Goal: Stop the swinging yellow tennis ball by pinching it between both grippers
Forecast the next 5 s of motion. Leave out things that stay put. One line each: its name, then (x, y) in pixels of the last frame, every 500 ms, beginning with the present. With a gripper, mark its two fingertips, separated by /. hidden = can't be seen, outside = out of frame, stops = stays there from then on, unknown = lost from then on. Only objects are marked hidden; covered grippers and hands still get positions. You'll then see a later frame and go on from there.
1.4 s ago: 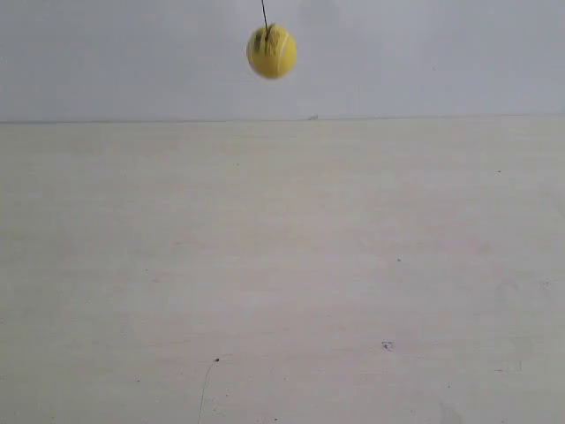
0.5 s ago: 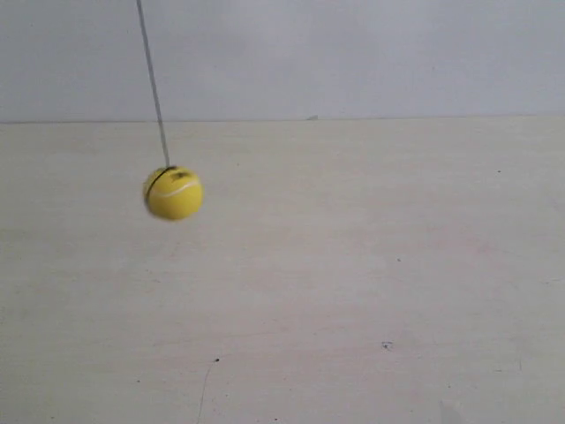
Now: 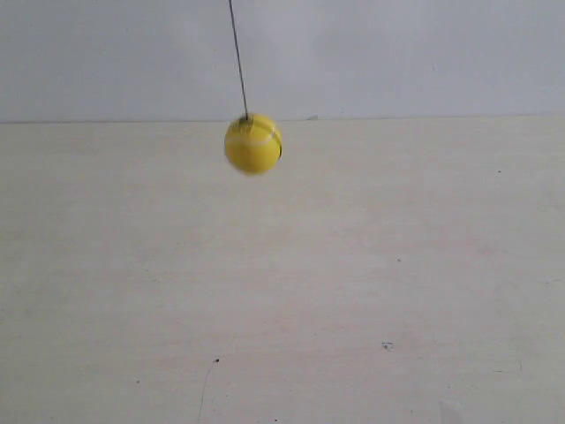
yellow tennis ball: (253, 144) (265, 104) (276, 63) (280, 47) (273, 67) (266, 87) (246, 107) (225, 127) (211, 144) (223, 148) (220, 149)
robot's left gripper: outside outside (61, 55)/(64, 57) (123, 137)/(125, 139) (142, 145)/(144, 147) (190, 174)/(191, 176) (202, 185)/(203, 188) (208, 183)/(209, 185) (213, 177)/(213, 180) (214, 177)/(215, 181) (210, 168)/(211, 172)
robot's right gripper: outside outside (519, 135)/(519, 135) (401, 216)/(401, 216) (322, 243)/(322, 243) (306, 193)/(306, 193) (302, 205)/(302, 205) (289, 205)/(289, 205) (285, 203)/(285, 203) (287, 192)/(287, 192) (288, 176)/(288, 176)

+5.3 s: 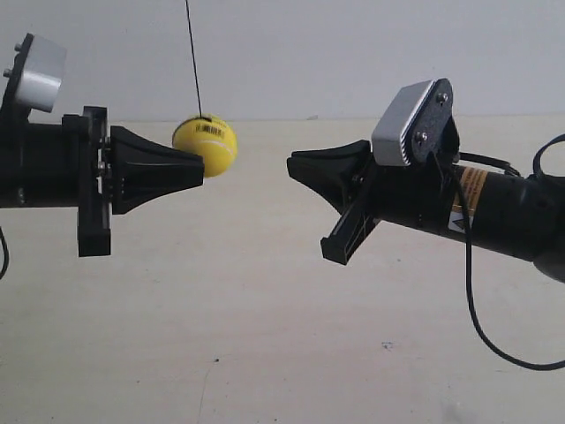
yellow tennis ball: (205, 147) (204, 150) (203, 154) (203, 157) (217, 165) (252, 184) (248, 176) (244, 170) (243, 172) (233, 169) (222, 158)
robot's left gripper: (207, 169)/(208, 172) (210, 169)/(211, 172) (227, 182)/(228, 185) (224, 181)/(226, 184) (221, 178)/(222, 181) (212, 170)/(214, 173) (218, 178)/(219, 182) (218, 179)/(219, 182) (218, 179)/(220, 182) (204, 164)/(206, 167) (139, 138)/(142, 141)
robot's right gripper: (288, 161)/(288, 161) (288, 161)/(288, 161) (287, 162)/(287, 162) (287, 163)/(287, 163) (287, 150)/(287, 150) (274, 180)/(274, 180) (269, 178)/(269, 178) (270, 178)/(270, 178) (270, 178)/(270, 178) (297, 173)/(297, 173) (338, 154)/(338, 154)

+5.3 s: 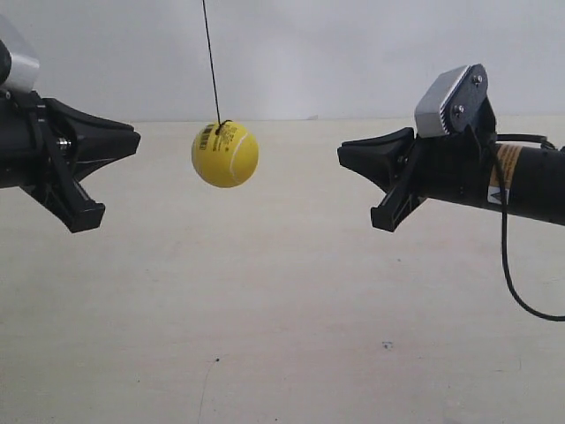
yellow tennis ball: (225, 155) (230, 149) (218, 142) (235, 148) (265, 173) (249, 163) (241, 165) (244, 169) (224, 158) (232, 165) (221, 161)
robot's left gripper: (135, 135)/(138, 138) (121, 111)/(124, 114) outside outside stops
robot's right gripper: (338, 153)/(338, 153) (355, 115)/(355, 115) outside outside stops

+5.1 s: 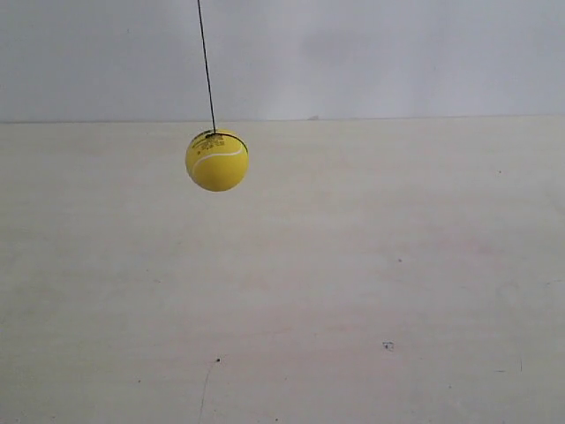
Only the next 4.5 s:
yellow tennis ball: (217, 160) (225, 169) (223, 168) (213, 160) (226, 175) (226, 175) (216, 169) (220, 177) (217, 175) (214, 173)

